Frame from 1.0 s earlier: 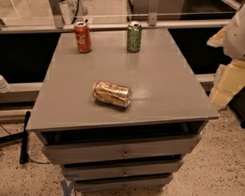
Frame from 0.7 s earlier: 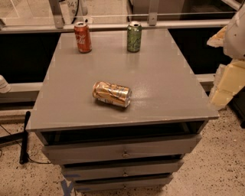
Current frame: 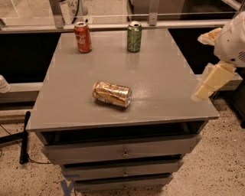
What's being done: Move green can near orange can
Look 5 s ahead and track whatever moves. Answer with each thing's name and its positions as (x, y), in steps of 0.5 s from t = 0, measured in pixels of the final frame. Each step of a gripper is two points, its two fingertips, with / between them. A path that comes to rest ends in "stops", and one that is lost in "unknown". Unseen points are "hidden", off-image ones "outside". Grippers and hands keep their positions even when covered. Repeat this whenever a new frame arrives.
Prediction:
robot gripper: (194, 98)/(199, 39) (179, 81)/(191, 29) (166, 69)/(183, 22) (157, 63)/(177, 21) (148, 60)/(173, 26) (141, 52)/(168, 27) (135, 44)/(163, 26) (129, 40)/(154, 25) (126, 39)/(146, 26) (128, 37)/(138, 30) (130, 39)/(140, 31)

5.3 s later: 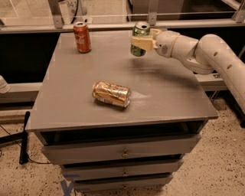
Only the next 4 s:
green can: (140, 39) (143, 47) (146, 59) (146, 73) (146, 82) (147, 86) (145, 83) stops
robot gripper: (132, 40)/(141, 31) (135, 49)/(144, 38) (138, 63)/(147, 47) (139, 78)/(148, 60) (141, 88)/(148, 68) (142, 92)/(148, 70) (141, 90)/(147, 68) (154, 98)/(149, 61) (173, 96)/(167, 53)

